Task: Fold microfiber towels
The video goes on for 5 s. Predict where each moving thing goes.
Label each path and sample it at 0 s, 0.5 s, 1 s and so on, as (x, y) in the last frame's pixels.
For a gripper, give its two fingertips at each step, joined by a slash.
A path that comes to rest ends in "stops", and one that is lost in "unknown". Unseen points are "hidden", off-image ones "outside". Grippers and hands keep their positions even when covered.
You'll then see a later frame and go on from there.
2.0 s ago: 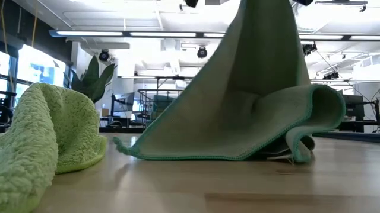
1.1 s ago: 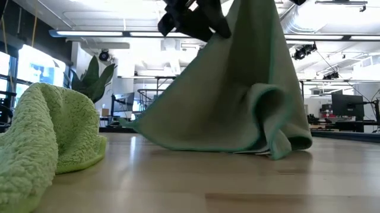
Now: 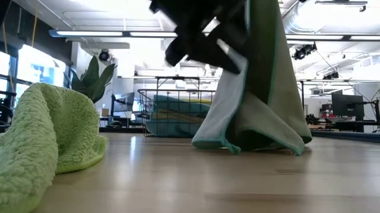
pale green towel with teal trim: (256, 92) (256, 92) (256, 92) (256, 92) (255, 93) (249, 93) (255, 83) (236, 69) (219, 61) (233, 59) (226, 66)
robot's left gripper: (236, 74)/(252, 66) (238, 20)/(253, 16) (239, 22)/(254, 17) (216, 55)/(231, 53) (217, 88)/(232, 85) (194, 111)/(203, 111) (192, 79)/(192, 79) outside outside outside outside

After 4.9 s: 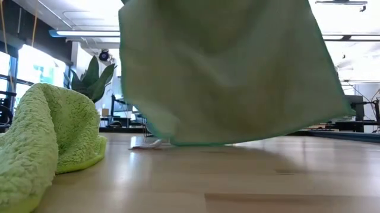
pale green towel with teal trim: (226, 65) (227, 69) (228, 73) (229, 77) (226, 76) (245, 112) (255, 130) (249, 138) (248, 143) stops
robot's left gripper: outside outside outside (137, 27)/(137, 27) (116, 0)/(116, 0) (163, 71)/(163, 71) (175, 111)/(175, 111) (172, 122)/(172, 122) (164, 117)/(164, 119) (154, 109)/(152, 109) (131, 49)/(129, 43)
robot's right gripper: outside outside (282, 7)/(282, 7) (366, 15)/(366, 15) outside (361, 75)/(361, 75) (331, 93)/(331, 93) (318, 103)/(319, 103) (333, 100)/(339, 104) outside outside

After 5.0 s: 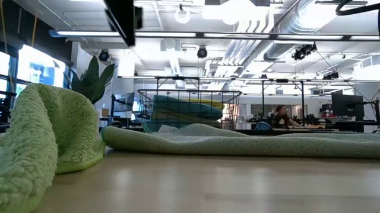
pale green towel with teal trim: (248, 143) (248, 143) (248, 143) (242, 143) (239, 144) (236, 144) (232, 143) (230, 143) (230, 143) (237, 143) (256, 140)
robot's left gripper: (131, 49)/(129, 43) (165, 71)/(166, 65) (173, 115)/(173, 113) (154, 152)/(153, 153) (135, 144)/(133, 146) (134, 145)/(132, 146) (125, 149)/(123, 150) (124, 149)/(122, 151) (125, 149)/(122, 151) (126, 149)/(123, 151) (160, 101)/(158, 97)
robot's right gripper: outside outside outside outside (354, 136)/outside (360, 147)/outside (346, 134)/(375, 145) (320, 134)/(343, 143) (314, 150)/(337, 158) (326, 155)/(327, 155) (339, 113)/(339, 113)

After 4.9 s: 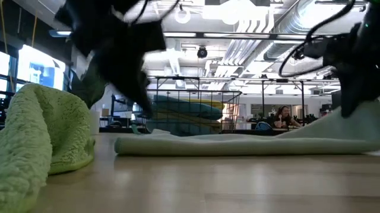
pale green towel with teal trim: (261, 141) (237, 137) (220, 138) (202, 138) (194, 140) (190, 141) (192, 142) (199, 142) (202, 142) stops
robot's left gripper: (150, 122)/(148, 121) (164, 25)/(162, 16) (147, 2)/outside (144, 4)/outside (142, 10)/(141, 0) (140, 49)/(139, 43) (153, 125)/(152, 123) (151, 150)/(151, 150) (151, 151)/(151, 151) (157, 147)/(156, 147) (158, 146)/(158, 144)
robot's right gripper: (346, 121)/(346, 121) (257, 91)/(257, 91) (190, 94)/(190, 94) (143, 105)/(143, 105) (133, 91)/(147, 110) (214, 73)/(228, 84) (237, 105)/(251, 119) (237, 118)/(256, 134) (238, 128)/(255, 142) (223, 137)/(239, 153) (228, 146)/(229, 147)

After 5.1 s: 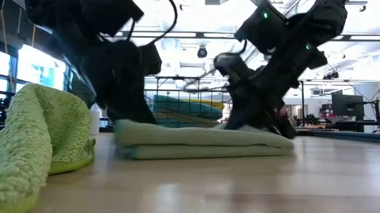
pale green towel with teal trim: (203, 141) (186, 108) (168, 71) (168, 71) (174, 81) (179, 92) (180, 93) stops
fluffy lime green towel: (36, 146) (36, 146) (36, 146) (36, 146) (36, 146) (36, 146) (36, 146) (36, 146) (36, 146) (43, 147) (61, 151)
robot's left gripper: (158, 139)/(159, 137) (165, 30)/(165, 20) outside outside outside outside outside (133, 19)/(132, 11) (38, 95)/(25, 87) outside (125, 131)/(123, 132)
robot's right gripper: (225, 142)/(226, 142) (196, 86)/(197, 86) (173, 39)/(173, 39) (171, 31)/(171, 31) (168, 49)/(168, 49) (198, 88)/(198, 88) (200, 84)/(207, 88) (213, 39)/(219, 46) (224, 3)/(230, 12) outside/(245, 3) outside

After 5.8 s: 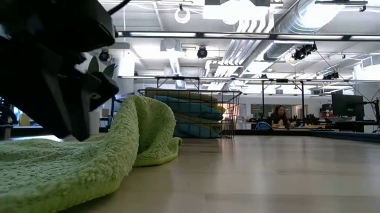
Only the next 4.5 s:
fluffy lime green towel: (89, 156) (122, 154) (163, 146) (163, 146) (163, 146) (163, 146) (163, 146) (163, 146) (162, 146) (157, 145)
robot's left gripper: (85, 138)/(70, 137) (151, 148)/(148, 150) (187, 85)/(185, 80) (11, 124)/outside (11, 127)/outside (42, 124)/outside (62, 123)/(18, 130) (85, 125)/(52, 128) (86, 126)/(55, 129) (77, 128)/(42, 129)
robot's right gripper: outside outside outside (230, 23)/(236, 29) outside/(194, 11) (172, 2)/(189, 29) (168, 110)/(184, 113) (201, 142)/(208, 135) (194, 183)/(205, 167) (188, 174)/(195, 170)

